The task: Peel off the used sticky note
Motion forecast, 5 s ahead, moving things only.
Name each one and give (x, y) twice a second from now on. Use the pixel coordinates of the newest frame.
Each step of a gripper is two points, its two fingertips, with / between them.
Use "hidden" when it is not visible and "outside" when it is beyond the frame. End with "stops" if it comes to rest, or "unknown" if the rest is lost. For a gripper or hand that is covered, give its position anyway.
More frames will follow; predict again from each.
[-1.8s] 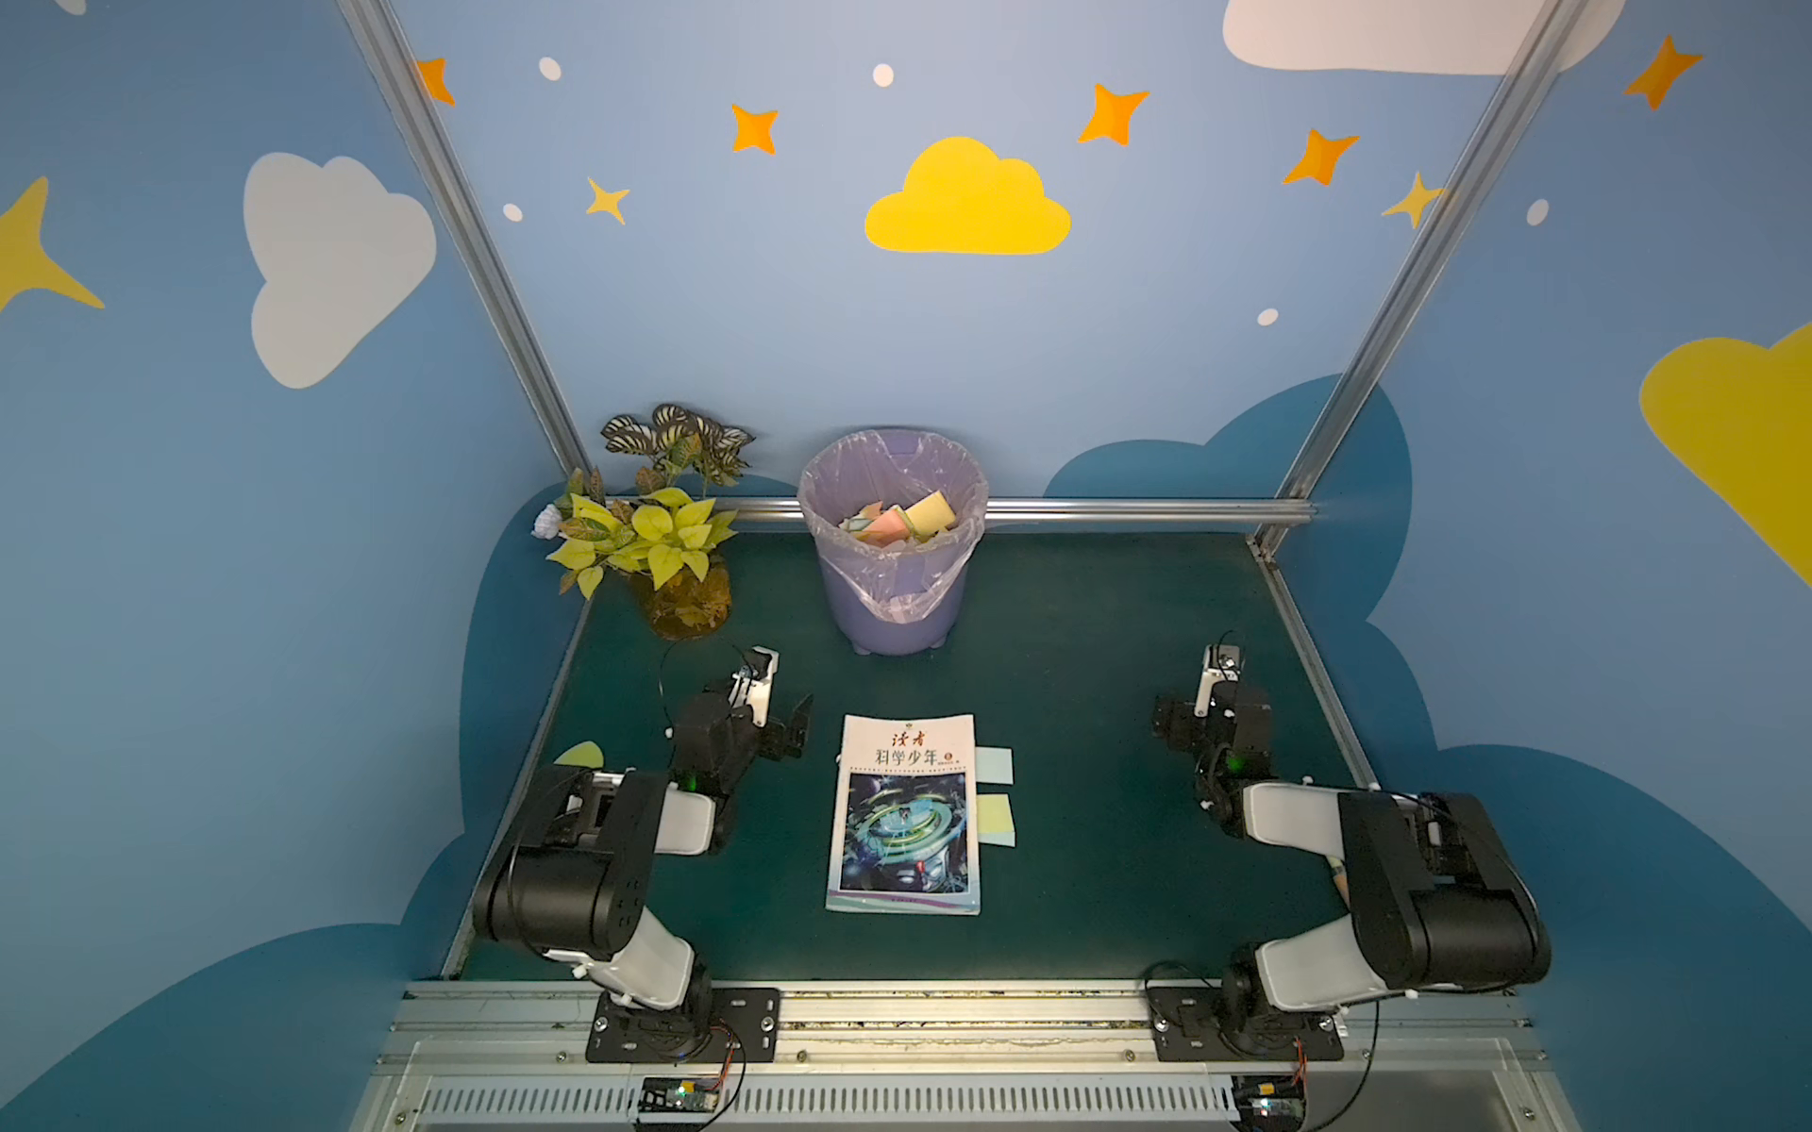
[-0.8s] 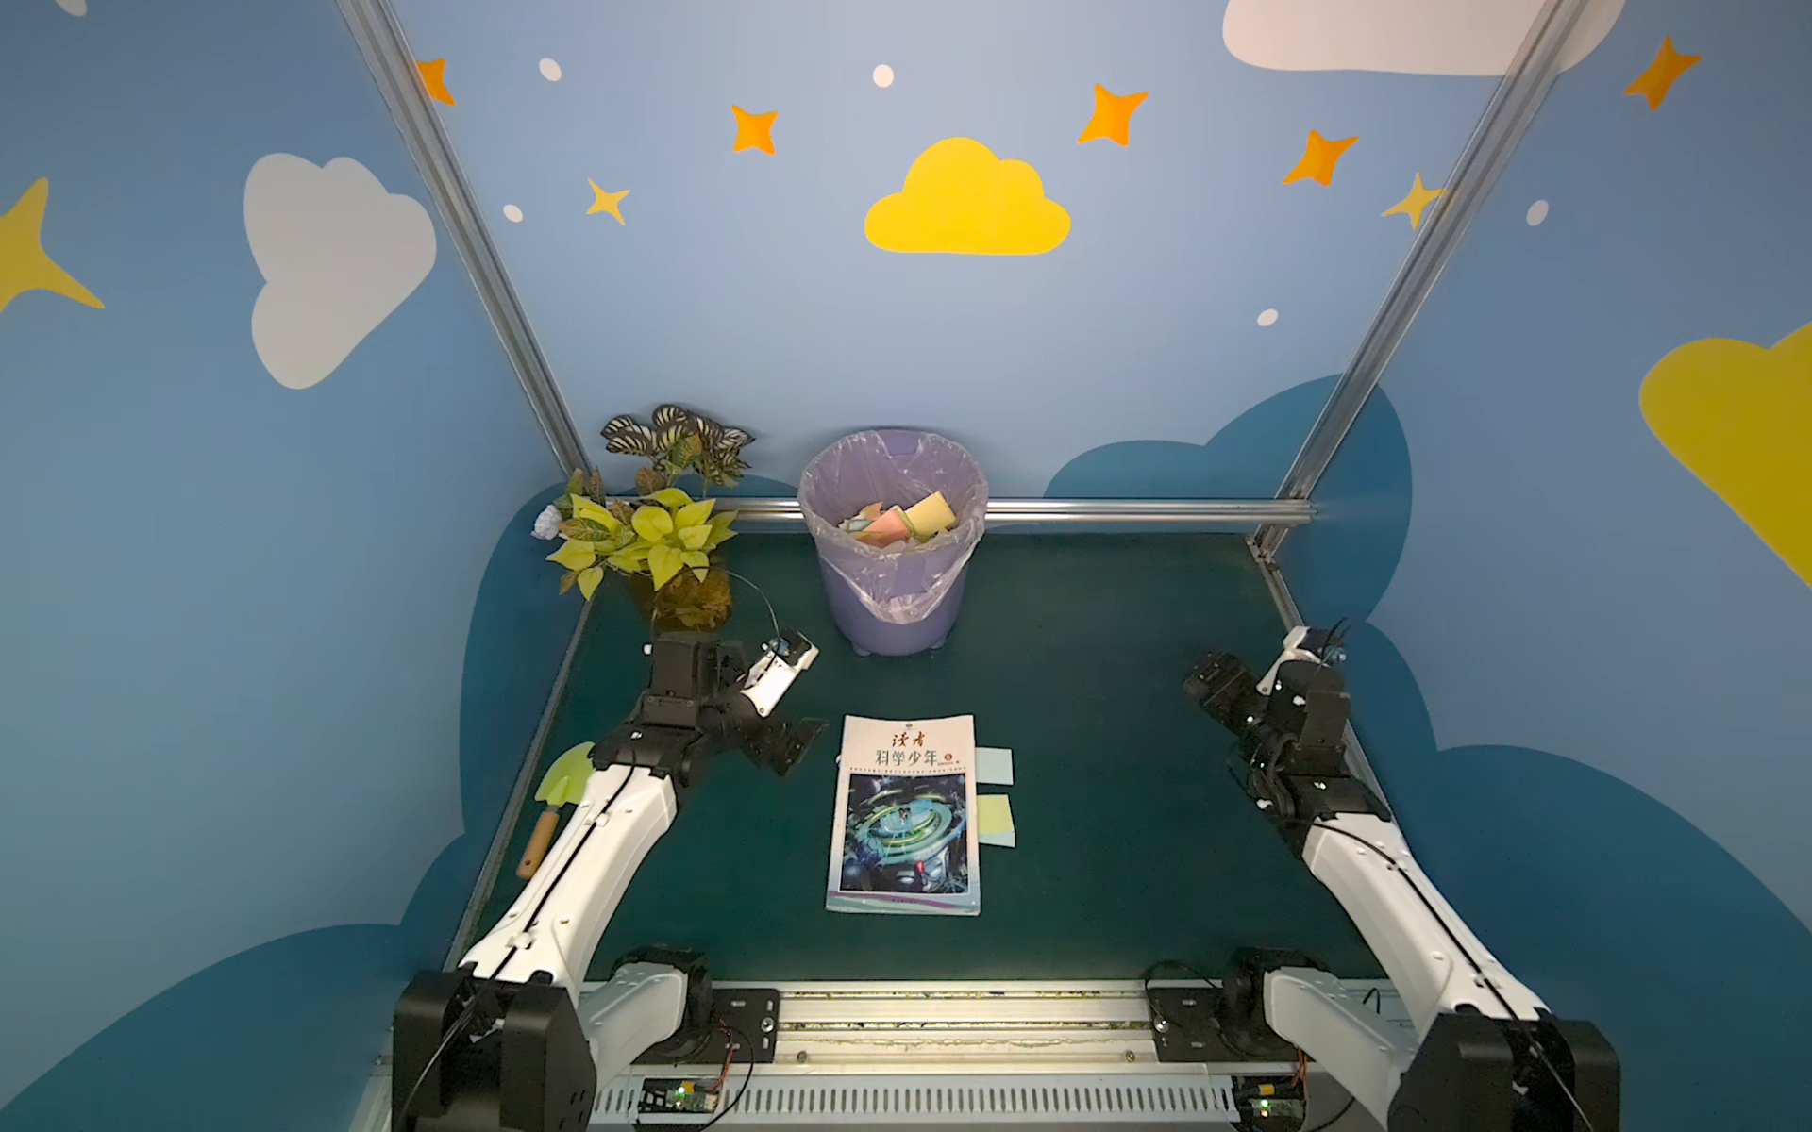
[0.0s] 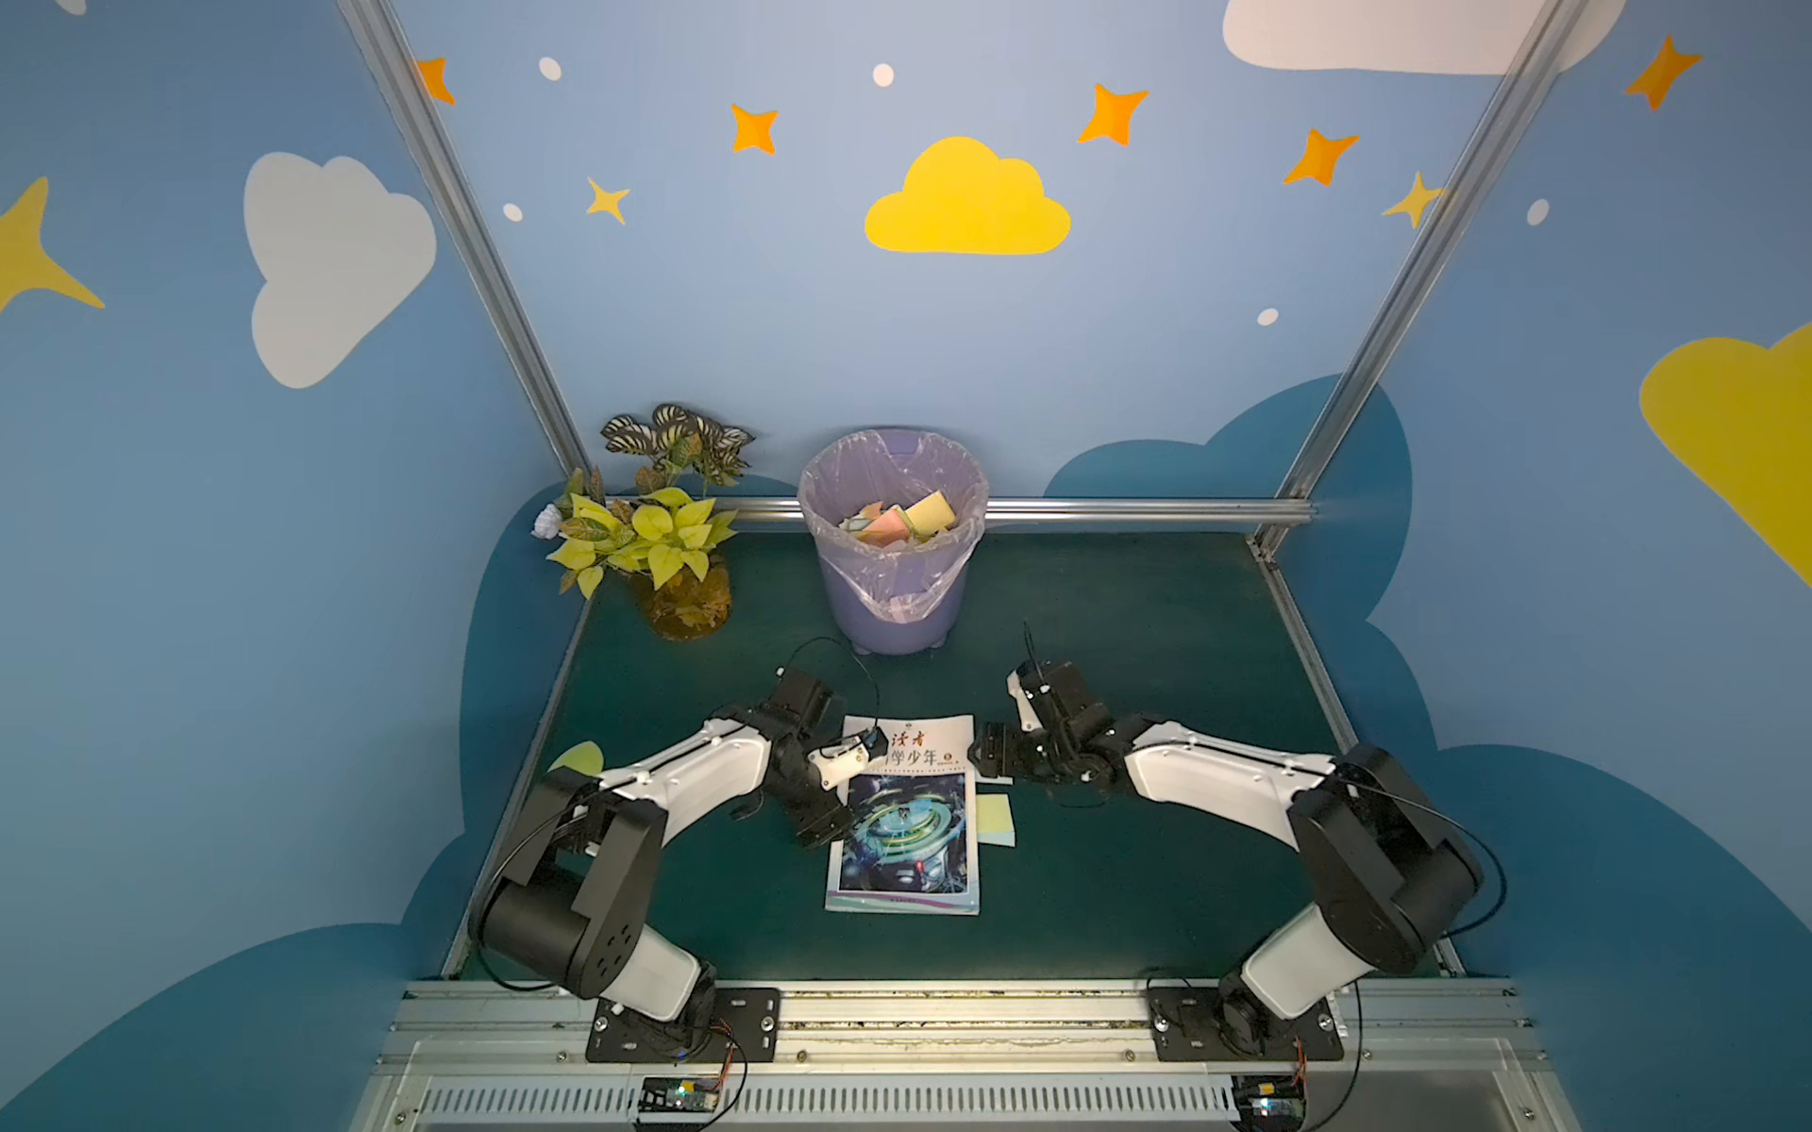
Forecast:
magazine with blue cover: (906, 812) (906, 812) (906, 809) (906, 807) (913, 808) (922, 809) (952, 820) (922, 816) (870, 809) (930, 804) (1035, 799)
light blue sticky note: (991, 764) hidden hidden hidden hidden hidden hidden hidden hidden hidden (1105, 737)
yellow-green sticky note: (991, 818) (991, 818) (991, 818) (991, 818) (998, 816) (1007, 812) (1040, 835) (1011, 826) (958, 815) hidden hidden
narrow blue sticky tab: (994, 838) (994, 838) (994, 838) (994, 838) (1001, 835) (1010, 832) (1043, 855) (1014, 846) (959, 835) hidden hidden
robot's left gripper: (820, 789)/(843, 834) (823, 788)/(843, 827) (827, 791)/(845, 827) (832, 795)/(848, 829) (833, 800)/(848, 831) (845, 817)/(856, 845) (869, 800)/(881, 829) (798, 749)/(817, 770) (752, 731)/(772, 745) stops
robot's right gripper: (969, 753)/(1014, 758) (933, 772)/(972, 771) (927, 764)/(964, 762) (924, 774)/(953, 774) (914, 781)/(936, 785) (930, 784)/(932, 784) (977, 795)/(978, 795) (919, 774)/(919, 774) (848, 766)/(849, 766) (943, 766)/(944, 766) (970, 747)/(970, 747)

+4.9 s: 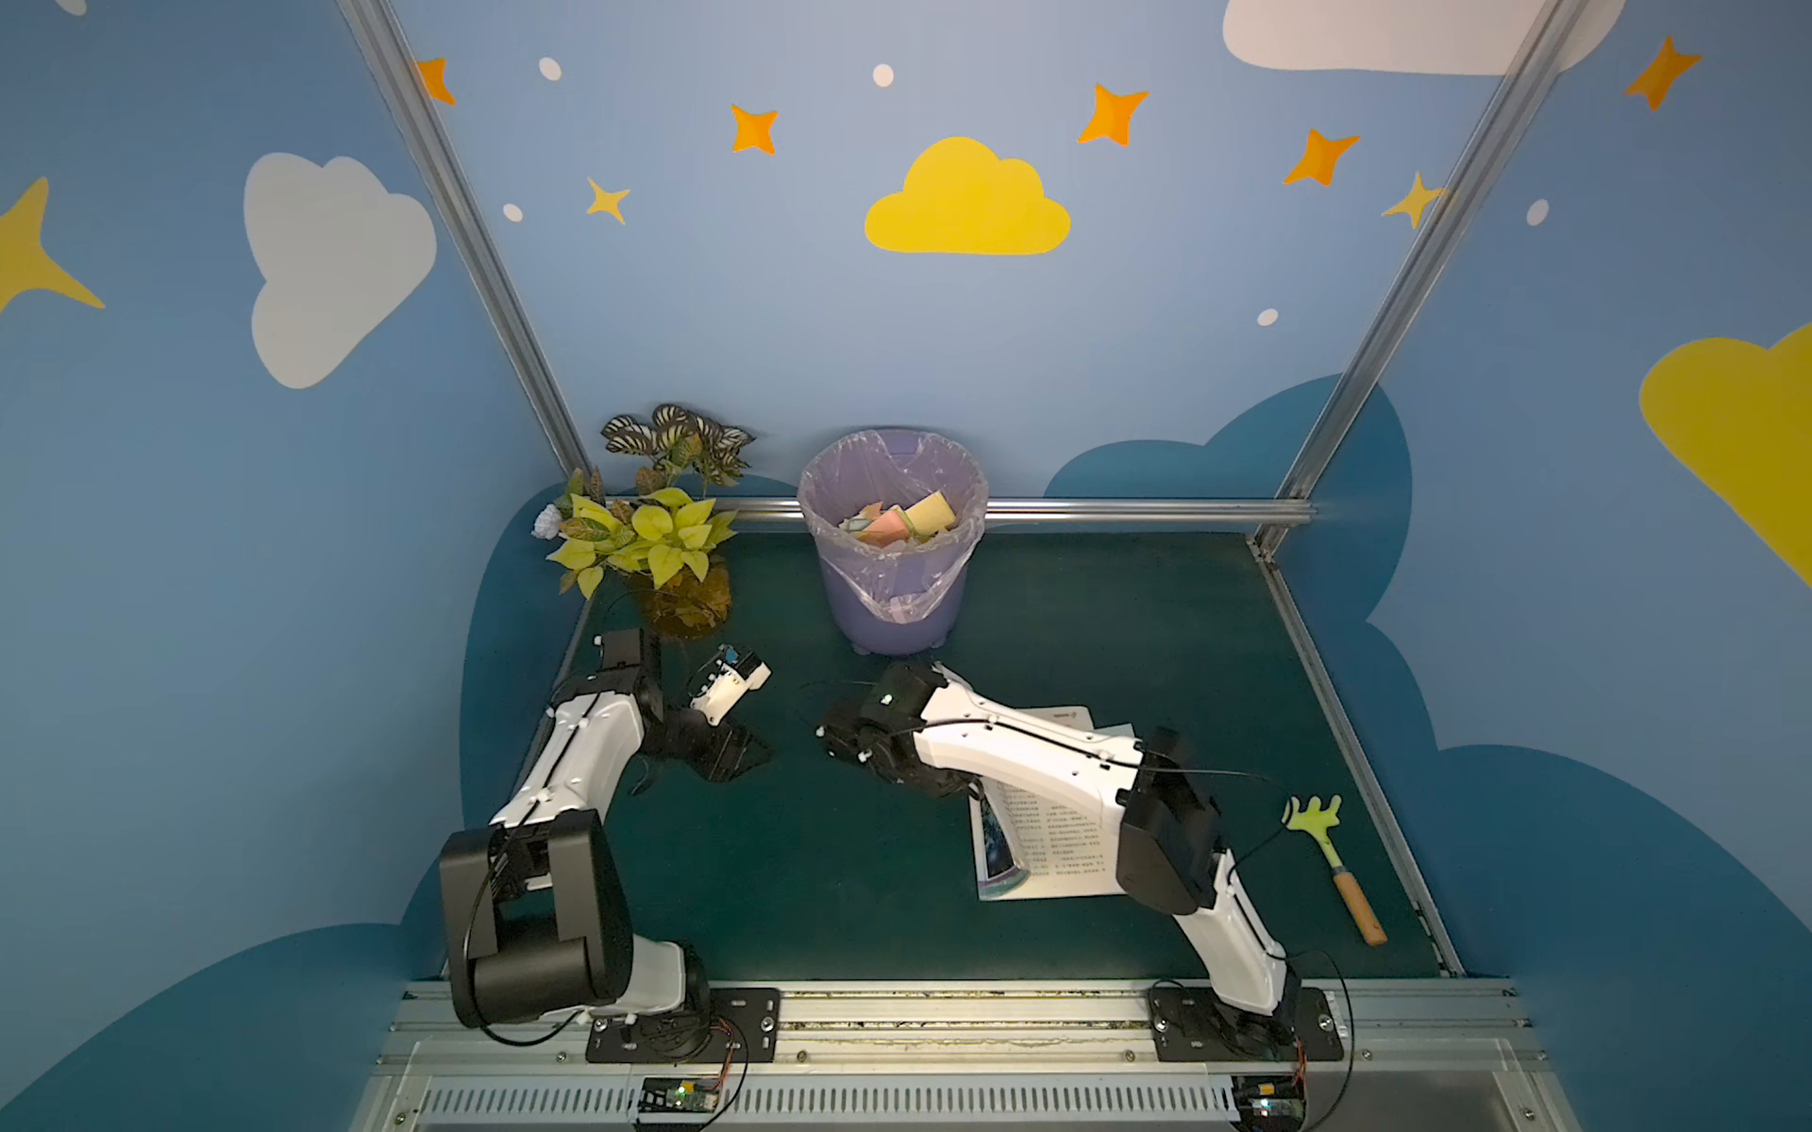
magazine with blue cover: (1042, 801) (991, 784) (971, 792) (971, 792) (939, 794) (914, 798) (906, 801) (906, 801) (885, 805) (865, 810) (858, 812)
light blue sticky note: (1110, 741) (1073, 707) (1073, 707) (1073, 707) (1069, 741) hidden hidden (1048, 792) (1030, 779) (1010, 765) (997, 758)
yellow-green sticky note: hidden (1096, 756) (1096, 756) hidden hidden hidden (1039, 849) (1039, 849) (1029, 836) (1017, 821) (1008, 809)
narrow blue sticky tab: hidden (1104, 773) hidden hidden (1073, 835) (1053, 854) (1036, 869) (1036, 869) (1029, 856) (1020, 841) (1011, 832)
robot's left gripper: (751, 738)/(771, 753) (741, 737)/(761, 752) (738, 732)/(759, 751) (770, 744)/(789, 767) (777, 753)/(796, 778) (778, 754)/(797, 781) (857, 776)/(869, 811) (932, 749)/(939, 782) (936, 734)/(942, 765) (871, 753)/(879, 783) (917, 740)/(925, 768)
robot's right gripper: (986, 751)/(987, 750) (921, 779)/(922, 779) (836, 812)/(898, 781) (931, 787)/(997, 776) (888, 837)/(947, 830) (816, 857)/(877, 845) (1022, 779)/(1085, 795) (1050, 793)/(1097, 816) (1014, 762)/(1052, 780) (988, 755)/(1024, 769) (999, 749)/(1016, 756)

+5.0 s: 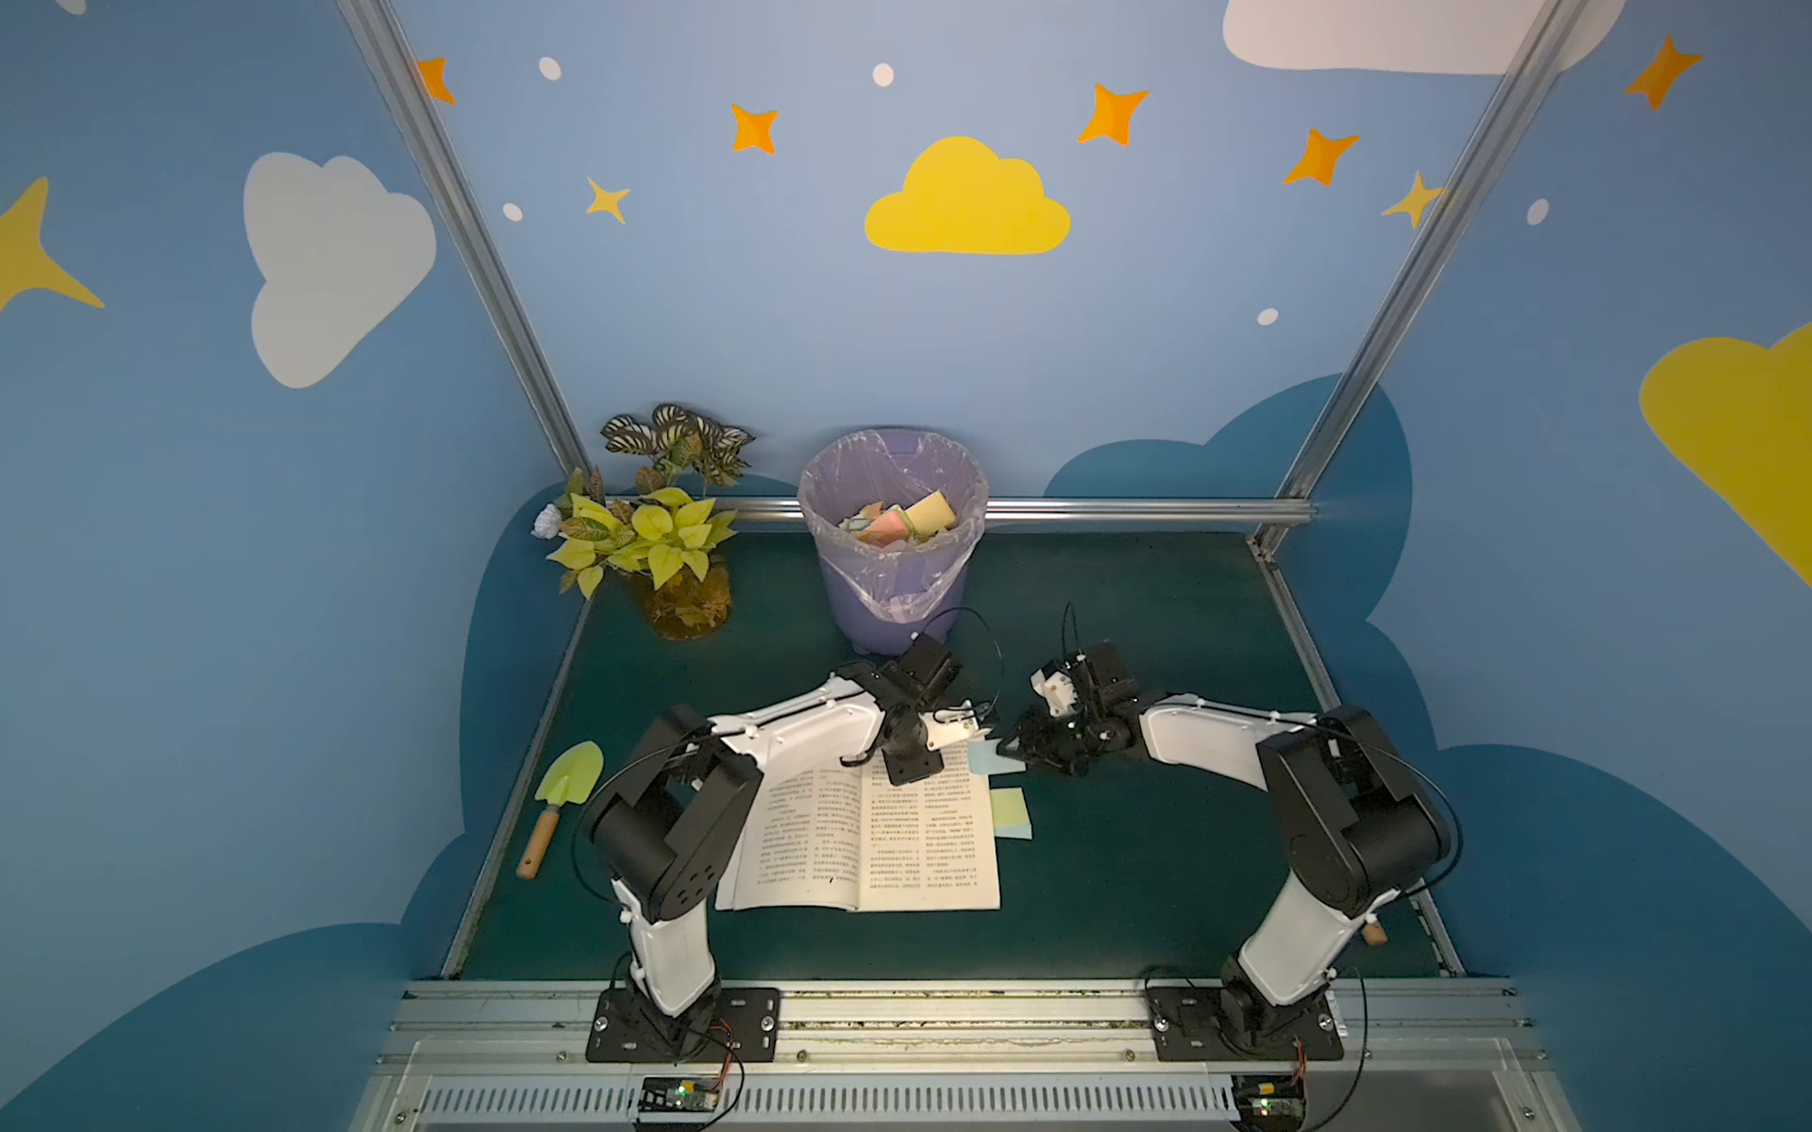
light blue sticky note: (997, 758) (997, 758) (996, 760) (1007, 772) (1031, 749) (1041, 631) (996, 492) (914, 453) (884, 490) (872, 530) (872, 531)
robot's left gripper: (917, 740)/(925, 768) (949, 730)/(951, 737) (954, 734)/(954, 735) (953, 736)/(953, 736) (938, 739)/(939, 740) (840, 723)/(846, 729) (843, 744)/(855, 755) stops
robot's right gripper: (999, 749)/(1016, 756) (1008, 741)/(1008, 741) (1002, 747)/(1002, 747) (1019, 765)/(1019, 765) (1046, 740)/(1046, 740) (1087, 616)/(1088, 616) (1007, 467)/(1007, 467) (921, 436)/(922, 436) (901, 460)/(902, 460) (872, 478)/(926, 462) (895, 516)/(957, 493)

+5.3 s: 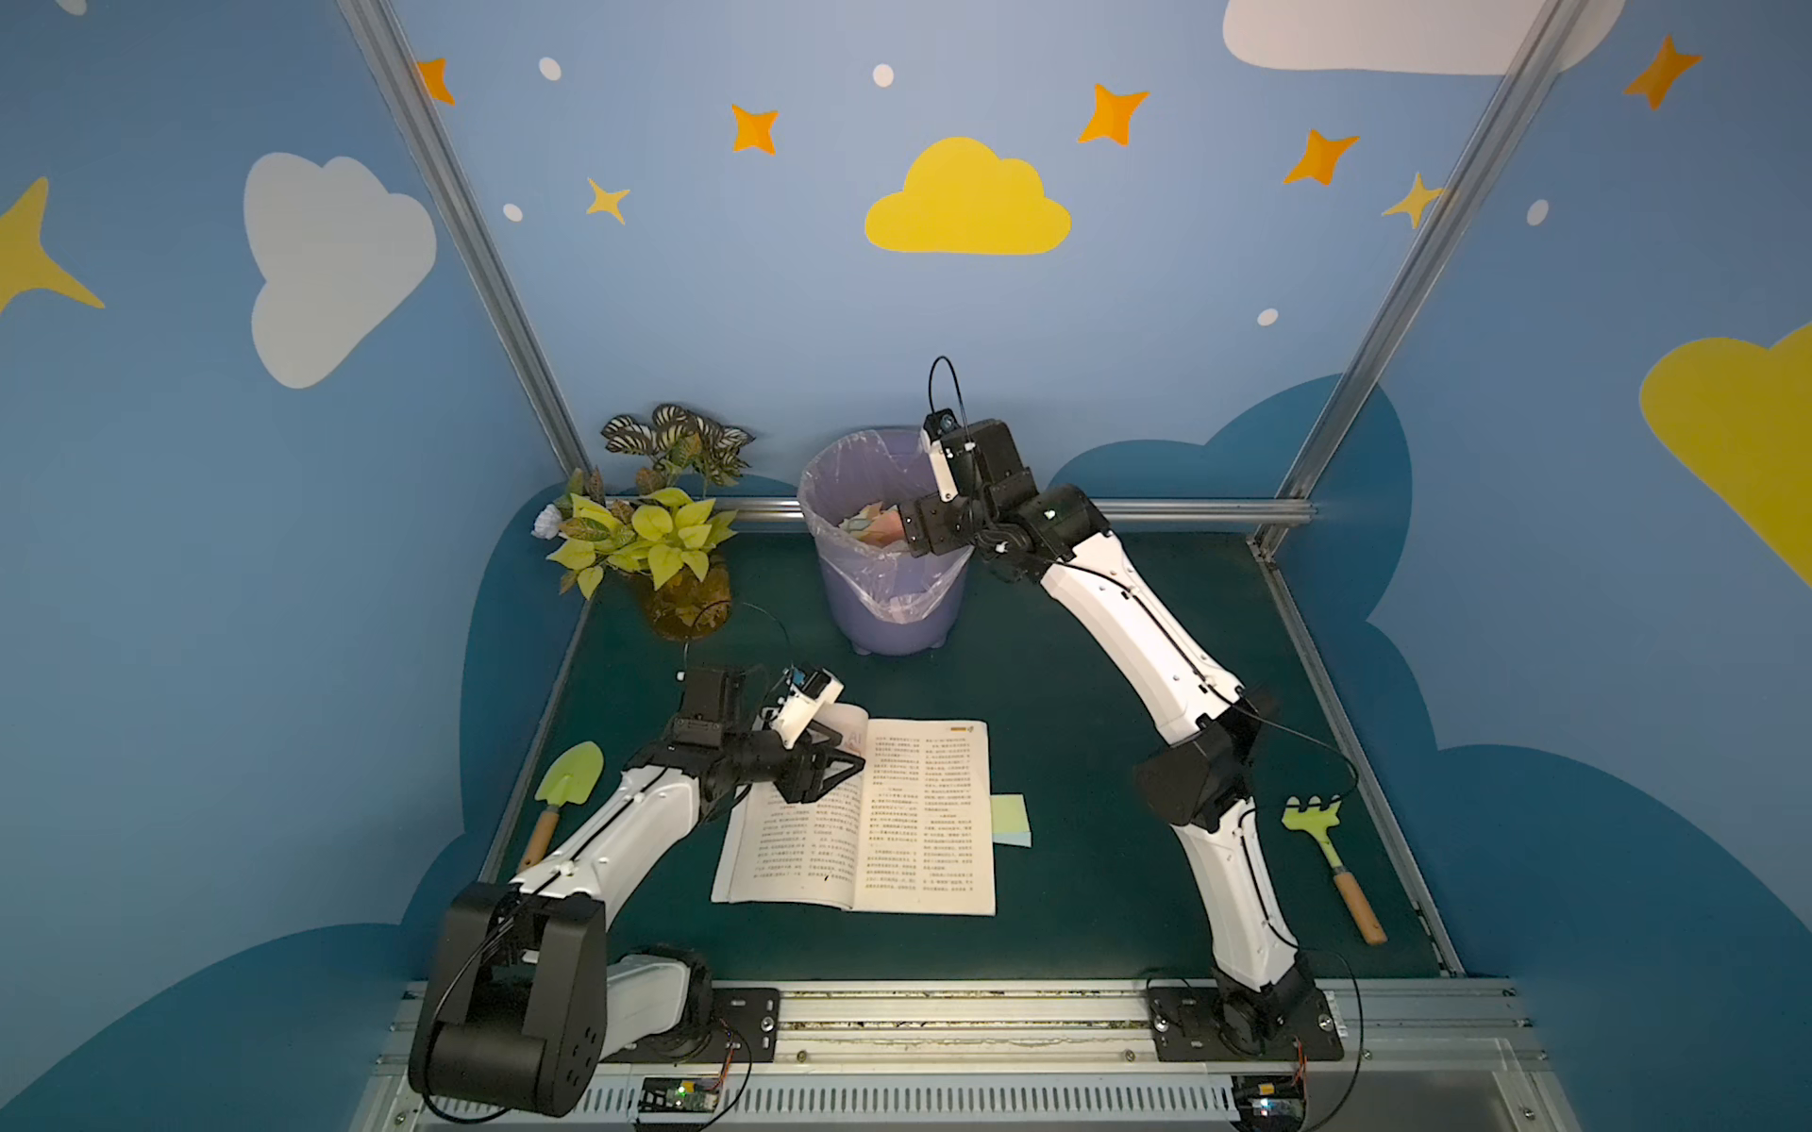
robot's left gripper: (842, 739)/(863, 762) (842, 740)/(862, 764) (830, 732)/(853, 758) (823, 762)/(842, 788) (809, 776)/(823, 799) (811, 793)/(822, 815) stops
robot's right gripper: (906, 517)/(970, 494) (904, 517)/(971, 496) (1022, 614)/(1094, 607) (991, 749)/(1045, 751) (955, 798)/(1003, 804) (940, 801)/(987, 807) (928, 796)/(971, 802) (912, 801)/(948, 804) (892, 804)/(923, 805) (921, 832)/(967, 833) (920, 824)/(936, 824)

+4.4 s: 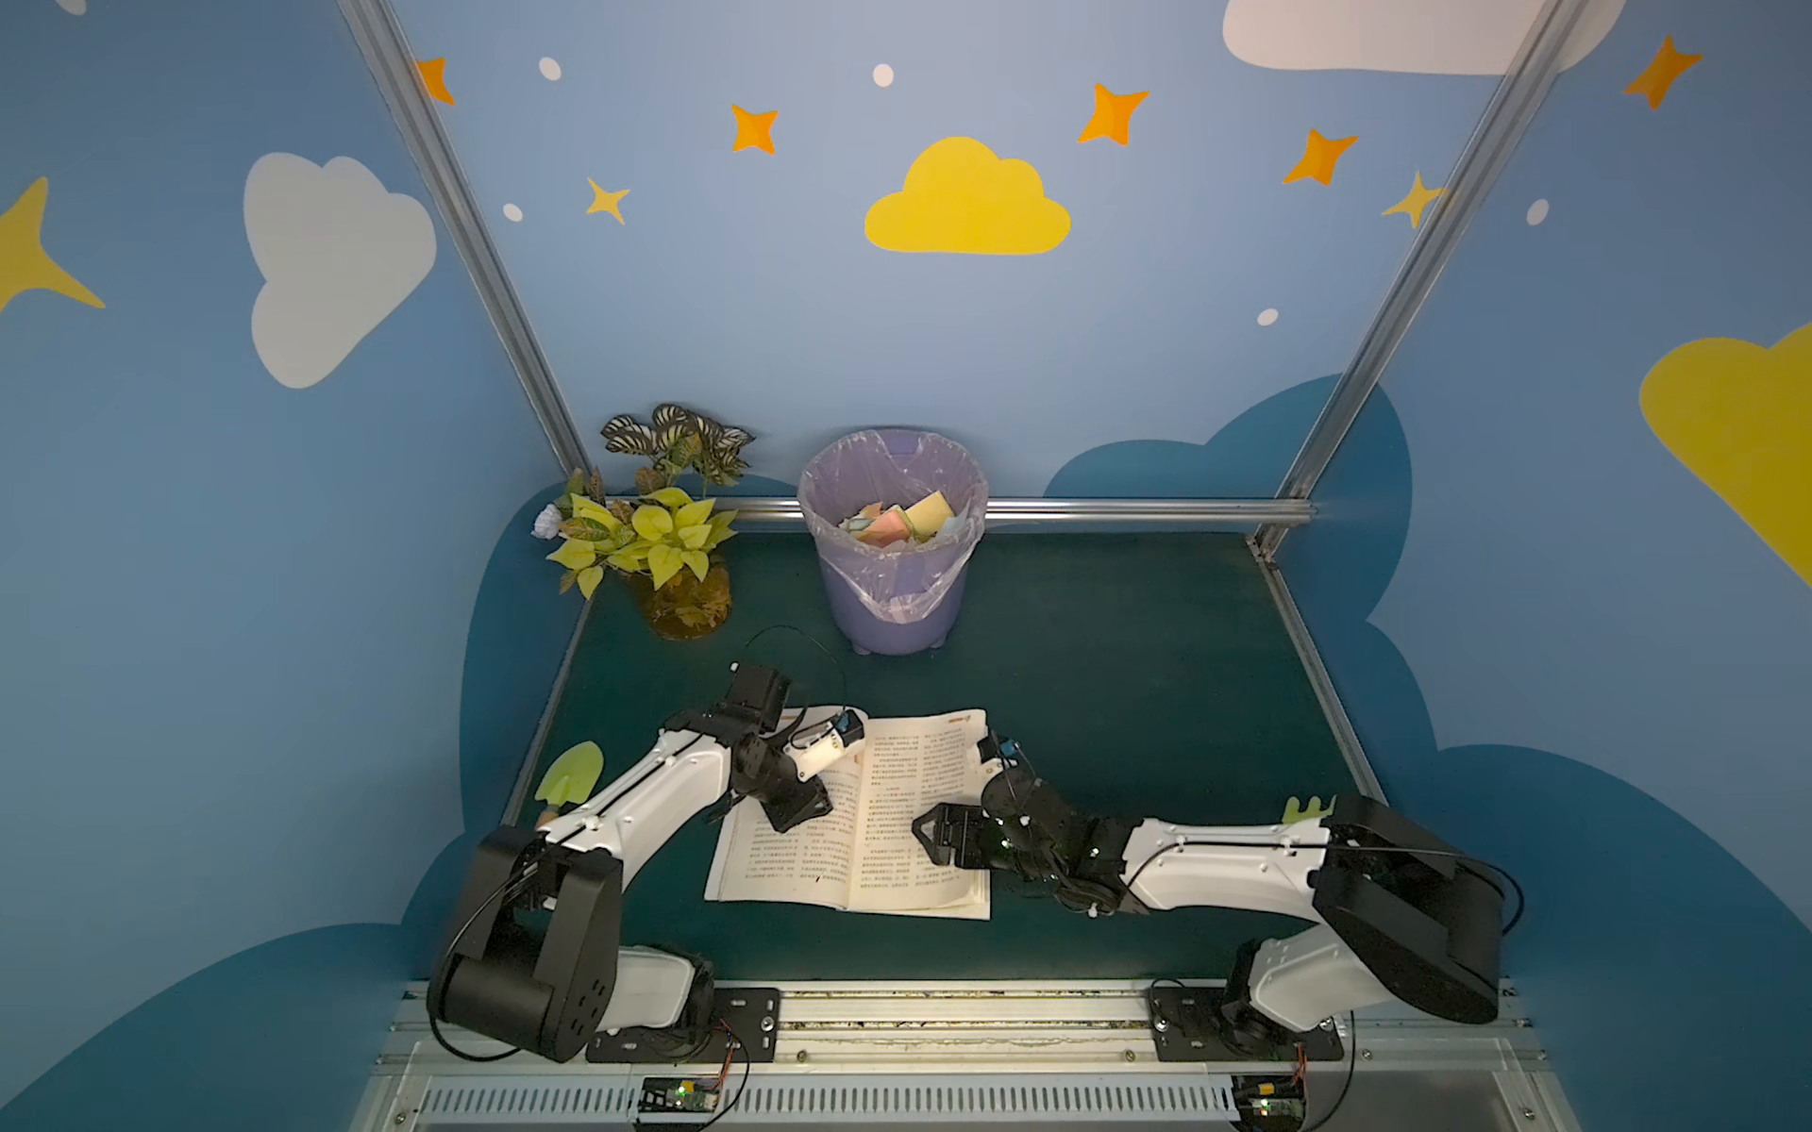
robot's left gripper: (819, 793)/(829, 810) (820, 794)/(829, 810) (820, 789)/(829, 803) (794, 745)/(805, 755) (772, 720)/(785, 729) (772, 715)/(785, 725) (805, 742)/(817, 754) (891, 764)/(899, 780) (943, 774)/(949, 785) (957, 757)/(961, 763) (956, 762)/(958, 766)
robot's right gripper: (915, 826)/(962, 826) (924, 829)/(945, 830) (888, 803)/(890, 803) (823, 795)/(843, 792) (759, 815)/(816, 803) (742, 848)/(799, 830) (843, 837)/(899, 822) (1021, 804)/(1075, 809) (1016, 802)/(1050, 809) (987, 789)/(997, 790) (977, 787)/(977, 787)

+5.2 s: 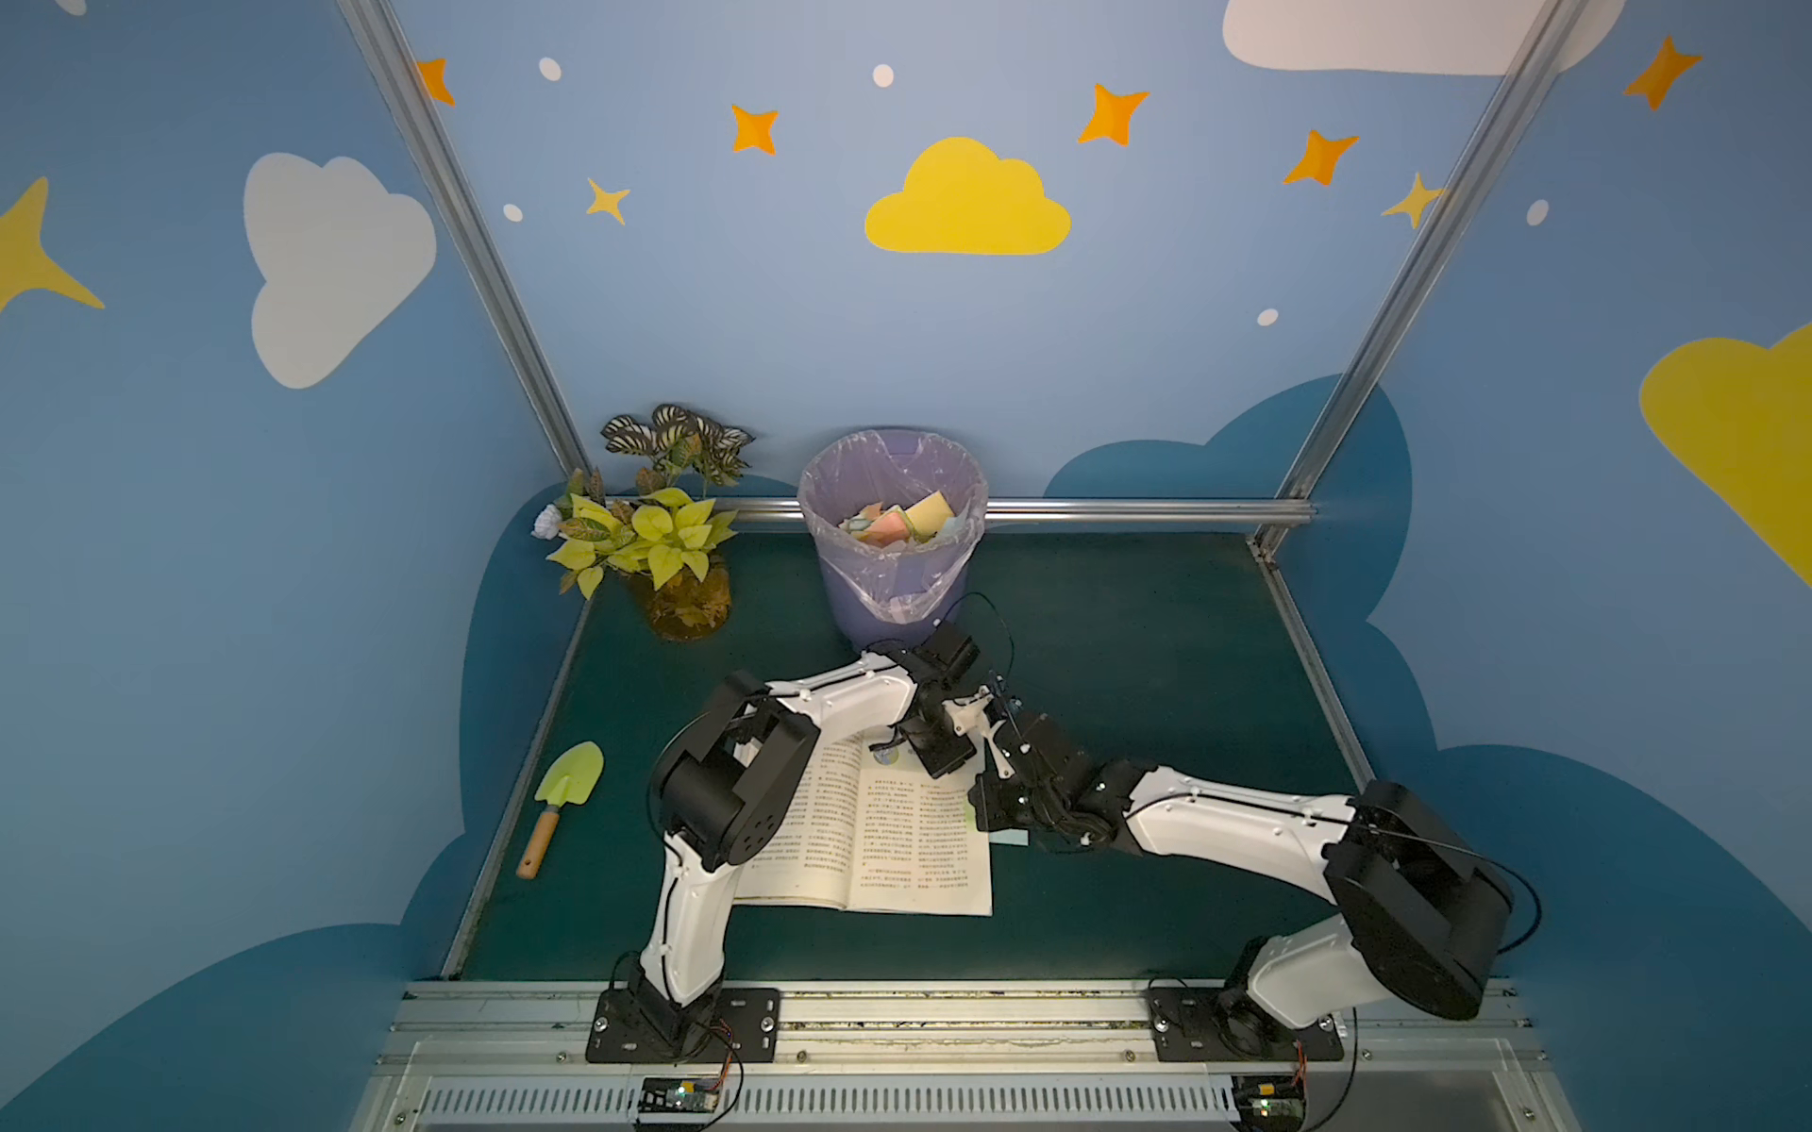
yellow-green sticky note: (985, 807) (982, 824) (987, 836) (995, 758) (994, 655) (949, 526) (896, 489) (861, 518) hidden (864, 526) (864, 526)
robot's left gripper: (956, 763)/(958, 766) (955, 764)/(957, 767) (941, 753)/(944, 758) (827, 738)/(843, 749) (823, 744)/(849, 761) (822, 741)/(857, 767) stops
robot's right gripper: (971, 796)/(971, 796) (967, 819)/(967, 819) (984, 813)/(984, 813) (1006, 759)/(1006, 759) (1007, 627)/(1007, 627) (965, 492)/(965, 492) (903, 468)/(903, 468) (859, 497)/(906, 484) (856, 526)/(917, 501) (873, 531)/(938, 514) (915, 569)/(986, 549)

